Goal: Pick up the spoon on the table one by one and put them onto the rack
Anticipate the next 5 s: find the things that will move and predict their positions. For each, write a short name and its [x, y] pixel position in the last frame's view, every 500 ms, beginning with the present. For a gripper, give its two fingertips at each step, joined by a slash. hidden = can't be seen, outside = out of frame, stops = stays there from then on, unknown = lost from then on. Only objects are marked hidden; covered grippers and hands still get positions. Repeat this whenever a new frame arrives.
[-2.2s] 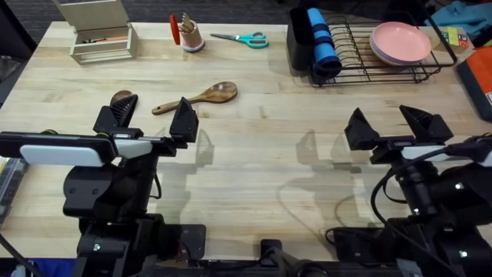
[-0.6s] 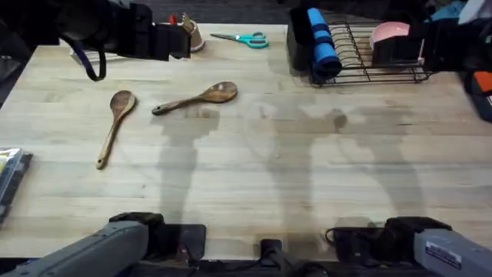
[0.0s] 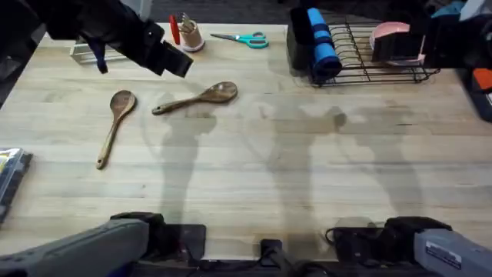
wooden spoon: [199, 97] [199, 97] [199, 97] [199, 97] [199, 97] [199, 97] [199, 97] [198, 97] [216, 81] [239, 60] hidden
robot's left gripper: [139, 37]/[178, 61] [142, 40]/[179, 65] [161, 72]/[189, 92] [174, 88]/[197, 105] [188, 88]/[207, 107] [190, 89]/[208, 107] [194, 92]/[206, 105] [201, 97]/[201, 97] [204, 96]/[204, 96] [245, 49]/[245, 49] outside

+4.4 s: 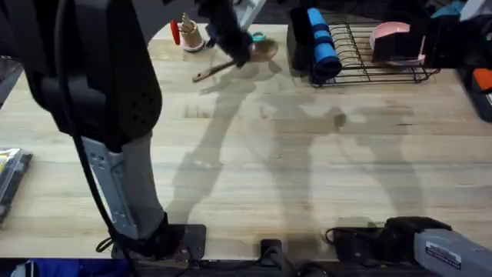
wooden spoon: [239, 60] hidden hidden hidden hidden [310, 10] [316, 11] [321, 11] stops
robot's left gripper: [241, 60]/[241, 60] outside outside outside outside outside [317, 13]/[317, 14] [299, 10]/[321, 27] outside/[314, 9] [235, 10]/[263, 21] [195, 10]/[228, 21]

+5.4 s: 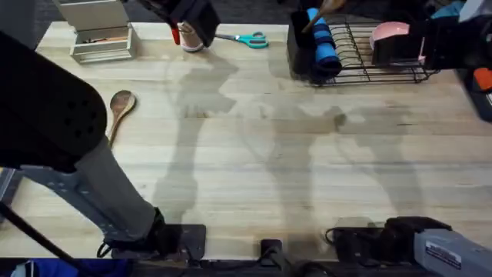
robot's left gripper: [177, 25]/[209, 39] [123, 39]/[158, 45] [82, 62]/[128, 69] [36, 98]/[92, 94] [27, 88]/[84, 86] [53, 104]/[101, 102] [80, 115]/[119, 114] [94, 116]/[129, 115] [100, 122]/[134, 120] stops

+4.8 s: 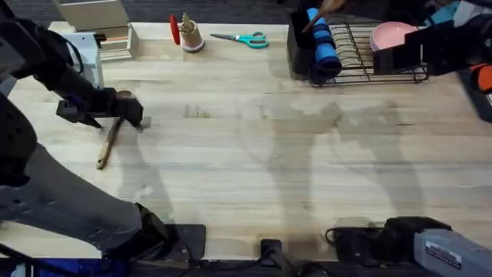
wooden spoon: [116, 125] [116, 125] [116, 125] [118, 125] [123, 122] [153, 95] [211, 65] [256, 43] [283, 22] [295, 21] [307, 20]
robot's left gripper: [101, 123]/[135, 122] [104, 121]/[136, 122] [106, 121]/[135, 121] [119, 120]/[120, 120] [120, 120]/[120, 120] [156, 90]/[156, 90] [217, 63]/[217, 63] [265, 45]/[265, 45] outside outside outside

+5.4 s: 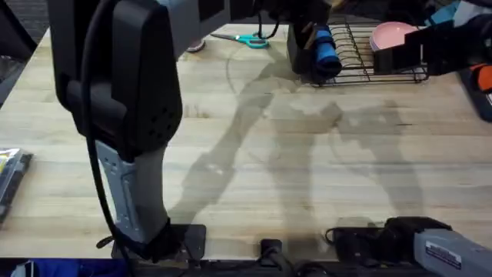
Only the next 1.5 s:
wooden spoon: [317, 18] [310, 18] [303, 18] [297, 18]
robot's left gripper: [325, 17]/[325, 17] [314, 25]/[318, 26] [300, 22]/[330, 31] [259, 2]/[291, 6]

